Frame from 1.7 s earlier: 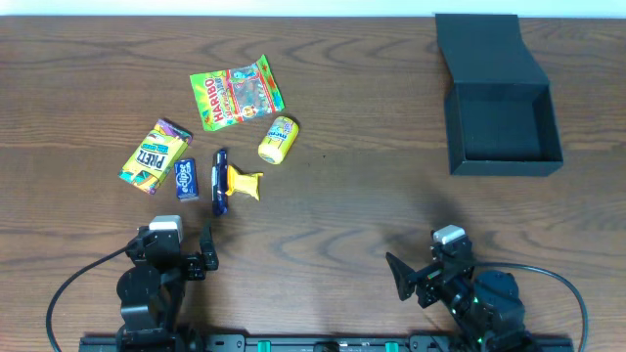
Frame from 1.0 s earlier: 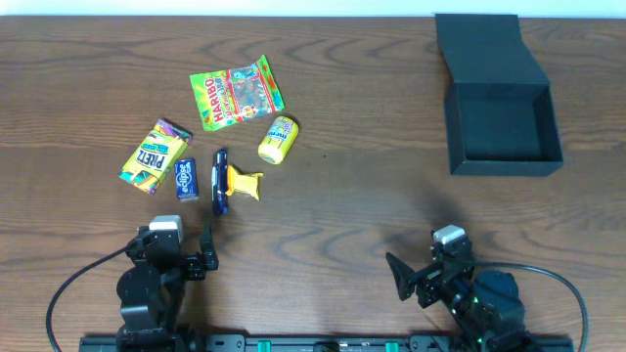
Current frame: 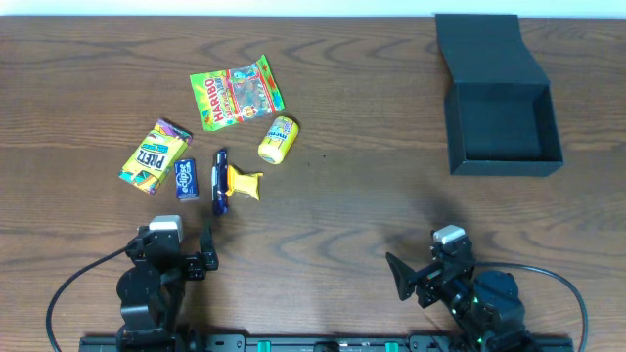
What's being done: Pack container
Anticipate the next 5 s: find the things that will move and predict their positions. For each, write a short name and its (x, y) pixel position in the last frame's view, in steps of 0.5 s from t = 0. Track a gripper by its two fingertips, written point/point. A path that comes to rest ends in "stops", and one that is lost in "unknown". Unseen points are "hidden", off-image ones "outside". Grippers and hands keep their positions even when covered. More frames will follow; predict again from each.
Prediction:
black box with hinged lid: (498, 96) (498, 96) (498, 96) (498, 96) (498, 96) (498, 96) (493, 96) (457, 98) (380, 107) (361, 114) (356, 113)
right gripper: (387, 253)/(433, 233) (392, 238)/(430, 233) (398, 216)/(439, 218) (408, 184)/(460, 183) (429, 147)/(479, 147) (441, 140)/(476, 143) (440, 142)/(456, 143) (403, 147)/(419, 146) (337, 170)/(351, 167) (309, 178)/(324, 177) (296, 172)/(312, 172)

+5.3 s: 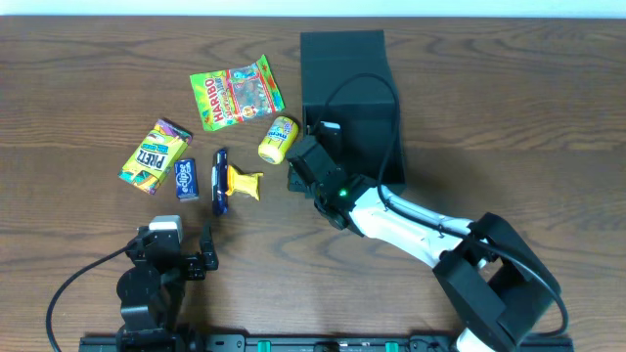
left gripper: (207, 224)/(143, 228) (207, 224)/(143, 228) (207, 224)/(143, 228) (207, 224)/(143, 228) (215, 225)/(155, 226) (235, 227)/(185, 220) (245, 215)/(199, 204) (223, 146)/(157, 143) (234, 76)/(161, 78) (246, 51)/(183, 53) (248, 56)/(191, 59)
right gripper: (294, 173)/(310, 173) (275, 145)/(318, 147) (351, 147)/(401, 149) (400, 194)/(456, 194) (413, 215)/(469, 215) stops

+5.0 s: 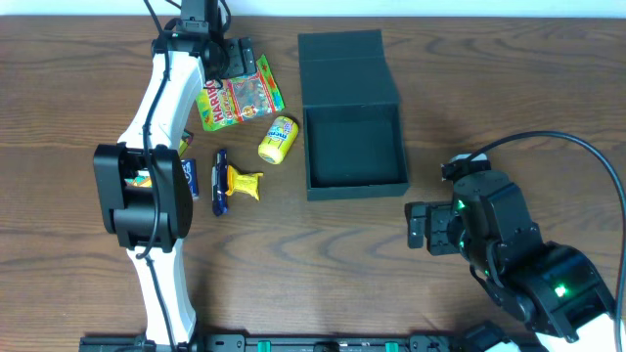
green Haribo bag: (237, 94) (237, 94) (242, 93) (244, 93) (240, 96) (235, 87) (240, 60) (302, 86) (322, 109) (333, 131) (341, 149)
left gripper: (248, 56)/(191, 59) (253, 73)/(201, 78) (257, 81)/(213, 88) (254, 85)/(221, 92) (245, 91)/(228, 94) (241, 80)/(226, 81) (244, 51)/(230, 52) (292, 76)/(280, 83) (314, 99)/(303, 106) (330, 121)/(319, 126) (350, 147)/(330, 153)

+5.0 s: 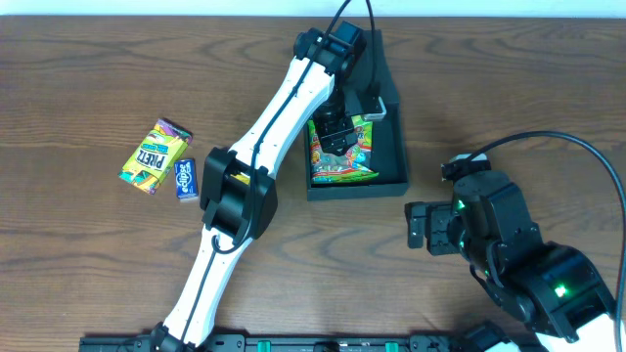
yellow Mentos bottle: hidden (279, 140) (279, 140) (279, 140) (279, 140) (279, 140) (279, 140) (278, 139) (273, 137) (272, 124) (291, 81)
left gripper: (350, 147)/(330, 153) (356, 123)/(329, 133) (303, 82)/(266, 66) (260, 75)/(216, 57) (264, 99)/(212, 79) (266, 124)/(219, 103) (286, 137)/(246, 118) (294, 143)/(260, 127) (286, 140)/(261, 127) (284, 127)/(258, 115) (301, 90)/(278, 72)

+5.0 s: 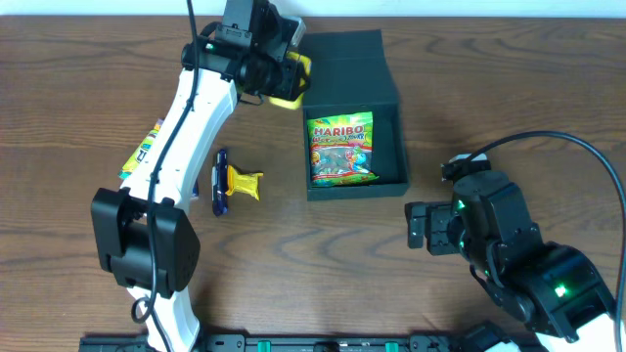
yellow Mentos bottle: (291, 81) (346, 108) (366, 136) (386, 159) stops
left gripper: (301, 90)/(278, 72) (358, 108)/(331, 104) (379, 134)/(352, 136) (402, 153)/(371, 158) (412, 146)/(365, 151) (395, 133)/(347, 134) (352, 109)/(301, 108) (307, 103)/(266, 95) (253, 170)/(273, 132) (248, 198)/(270, 163) (248, 201)/(264, 171)

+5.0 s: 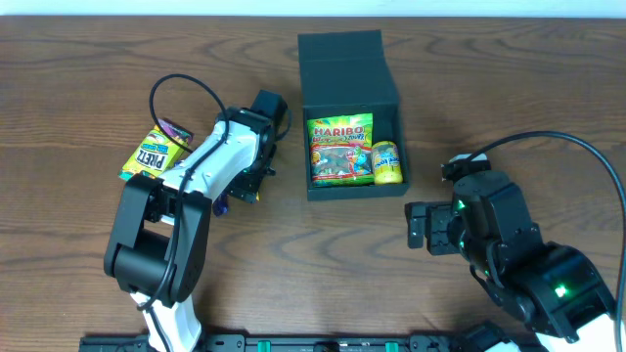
small yellow wrapped candy: (245, 183) (245, 183) (245, 183) (244, 183) (244, 178) (248, 149) hidden (350, 100) hidden hidden (377, 137)
left gripper: (248, 201)/(264, 171) (248, 200)/(263, 171) (248, 201)/(260, 174) (248, 200)/(257, 177) (248, 189)/(254, 174) (257, 148)/(266, 133) (299, 107)/(310, 94) (333, 115)/(346, 102) (357, 123)/(370, 114) (374, 132)/(387, 127) (360, 130)/(392, 126)

